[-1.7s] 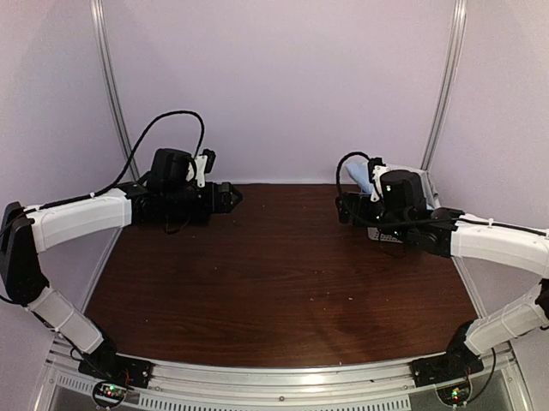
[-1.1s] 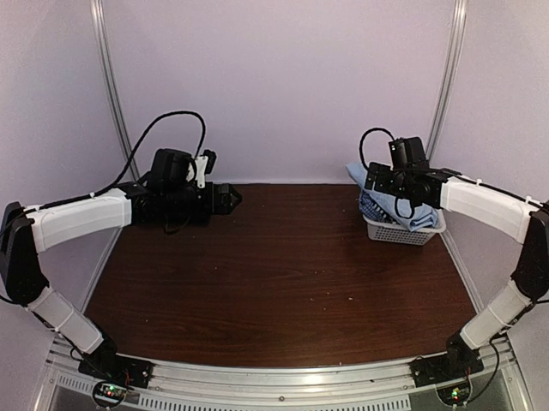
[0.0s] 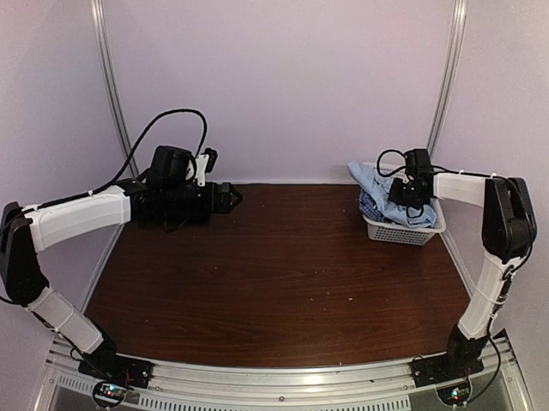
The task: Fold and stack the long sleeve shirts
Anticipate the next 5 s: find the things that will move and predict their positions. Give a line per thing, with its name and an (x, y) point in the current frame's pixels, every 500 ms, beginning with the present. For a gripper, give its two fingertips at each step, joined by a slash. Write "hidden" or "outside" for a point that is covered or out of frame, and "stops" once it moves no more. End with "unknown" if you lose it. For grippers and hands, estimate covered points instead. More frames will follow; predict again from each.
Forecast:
light blue long sleeve shirt: (390, 197) (384, 176) (339, 217) (300, 265) (300, 265) (292, 254) (276, 244) (267, 259) stops
robot's left gripper: (214, 198)/(241, 198) (214, 190)/(242, 190) (210, 188)/(235, 184) (231, 232)/(255, 231) (273, 253)/(304, 259) (277, 257)/(277, 257) (228, 199)/(229, 199) (229, 202)/(241, 197) (224, 217)/(246, 218) (218, 227)/(244, 236) (232, 223)/(233, 224)
robot's right gripper: (395, 197)/(396, 198) (400, 141)/(400, 141) (296, 178)/(316, 178) (296, 215)/(325, 211) (315, 243)/(340, 239) (324, 255)/(326, 255) (340, 243)/(341, 243) (314, 288)/(340, 281) (291, 232)/(316, 227) (289, 239)/(304, 236) (320, 249)/(320, 249)

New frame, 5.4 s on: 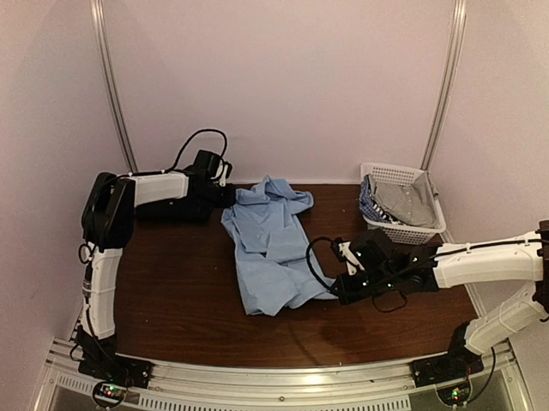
light blue long sleeve shirt: (271, 247) (282, 250) (282, 250) (282, 250) (282, 250) (278, 255) (263, 265) (256, 270) stops
robot's left gripper: (235, 202)/(236, 202) (228, 198)/(248, 195) (212, 206)/(233, 203) (223, 248)/(243, 246) (238, 268)/(253, 268) (236, 287)/(236, 287) (215, 299)/(215, 299) (205, 300)/(205, 300) (209, 253)/(224, 254) (253, 264)/(274, 270) (267, 266)/(281, 271)
robot's right gripper: (332, 290)/(332, 290) (321, 273)/(346, 269) (300, 258)/(328, 252) (297, 259)/(323, 253) (286, 260)/(313, 253) (282, 269)/(310, 258) (281, 282)/(291, 278) (312, 234)/(313, 234) (318, 231)/(318, 231) (314, 235)/(315, 235) (314, 235)/(314, 235)

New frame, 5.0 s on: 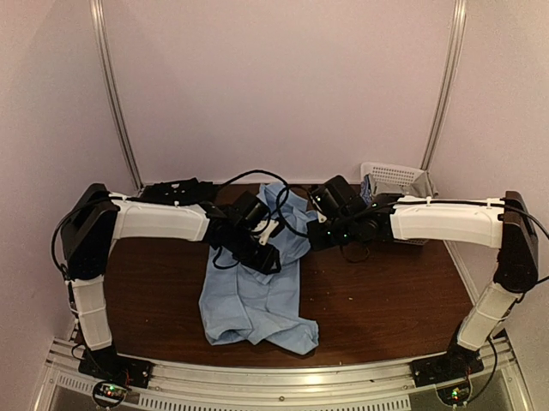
light blue long sleeve shirt: (256, 271) (256, 267) (262, 254) (273, 241) (277, 243) (280, 250) (280, 250) (280, 250) (277, 252) (272, 264) (272, 268)
robot's left gripper: (268, 266)/(280, 270) (268, 259)/(269, 259) (172, 150)/(172, 150) (143, 153)/(143, 153) (164, 163)/(165, 163) (191, 199)/(213, 198) (246, 276)/(272, 283) (262, 302)/(283, 310) (229, 306)/(230, 306) (174, 335)/(185, 334) (176, 311)/(187, 309)
robot's right gripper: (314, 235)/(314, 235) (316, 230)/(317, 230) (370, 157)/(371, 157) (403, 124)/(404, 125) (340, 164)/(355, 163) (313, 219)/(339, 212) (322, 279)/(346, 273) (327, 312)/(351, 305) (321, 330)/(328, 327) (304, 357)/(315, 350) (291, 341)/(315, 329)

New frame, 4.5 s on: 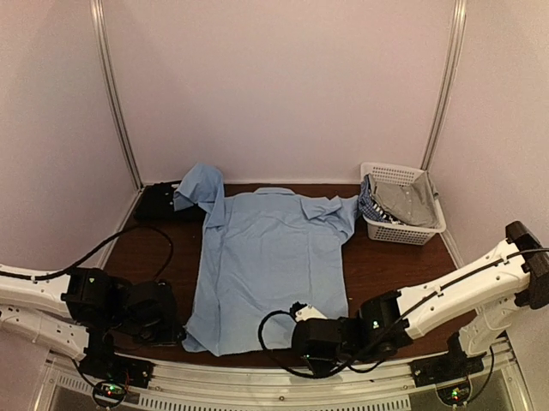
light blue long sleeve shirt: (272, 265) (272, 268) (270, 271) (269, 275) (270, 279) (271, 284) (271, 284) (271, 284) (271, 285) stops
robot's left gripper: (174, 335)/(185, 334) (176, 311)/(187, 309) (195, 310)/(206, 308) (182, 326)/(190, 325) (176, 337)/(181, 337) (176, 302)/(187, 301) (177, 243)/(191, 240) (183, 202)/(196, 197) (175, 178)/(190, 170) (196, 185)/(203, 182) (250, 194)/(251, 194)
robot's right gripper: (304, 357)/(315, 350) (291, 341)/(315, 329) (304, 306)/(325, 302) (312, 327)/(331, 324) (321, 344)/(341, 342) (316, 319)/(342, 317) (313, 262)/(340, 262) (298, 227)/(322, 226) (290, 219)/(314, 216) (291, 219)/(315, 215) (302, 223)/(326, 221)

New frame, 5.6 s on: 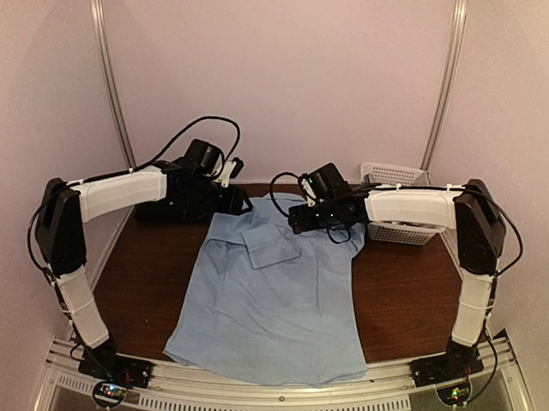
light blue long sleeve shirt: (274, 292) (274, 292) (274, 292) (274, 292) (274, 292) (274, 292) (274, 292) (275, 290) (285, 283) (293, 284) (296, 285)
robot's left gripper: (236, 208)/(251, 209) (179, 263)/(199, 260) (165, 295)/(187, 292) (158, 317)/(180, 313) (161, 332)/(182, 330) (169, 336)/(180, 335) (162, 343)/(177, 343) (179, 337)/(179, 337) (216, 311)/(216, 311) (241, 325)/(241, 325) (243, 334)/(253, 341)
robot's right gripper: (289, 223)/(315, 218) (259, 227)/(281, 218) (261, 237)/(278, 231) (261, 236)/(274, 231) (259, 232)/(273, 227) (265, 231)/(270, 229) (268, 216)/(268, 216) (277, 188)/(277, 188) (331, 141)/(331, 141) (368, 129)/(368, 129) (371, 136)/(371, 136)

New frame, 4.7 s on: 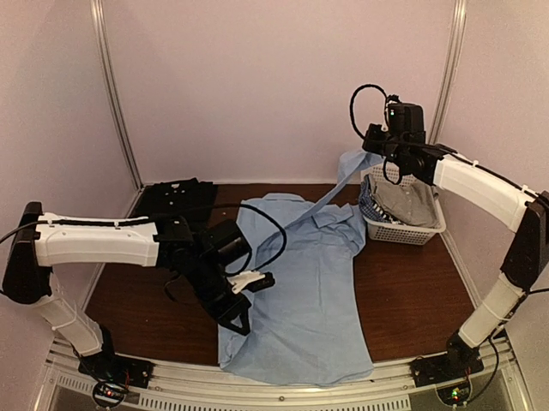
robot's left gripper: (247, 333)/(247, 333) (245, 308)/(257, 313) (244, 266)/(256, 265) (226, 247)/(237, 245) (214, 263)/(226, 261) (232, 291)/(245, 292) (239, 314)/(250, 316) (250, 315)/(250, 315) (233, 325)/(233, 325) (229, 338)/(229, 338) (214, 291)/(229, 291)
robot's right gripper: (374, 134)/(374, 134) (362, 146)/(362, 146) (330, 151)/(330, 151) (260, 229)/(260, 229) (247, 291)/(247, 291) (262, 306)/(273, 294) (277, 270)/(295, 260) (281, 265)/(300, 256) (288, 250)/(309, 245) (280, 252)/(300, 247) (284, 247)/(304, 243)

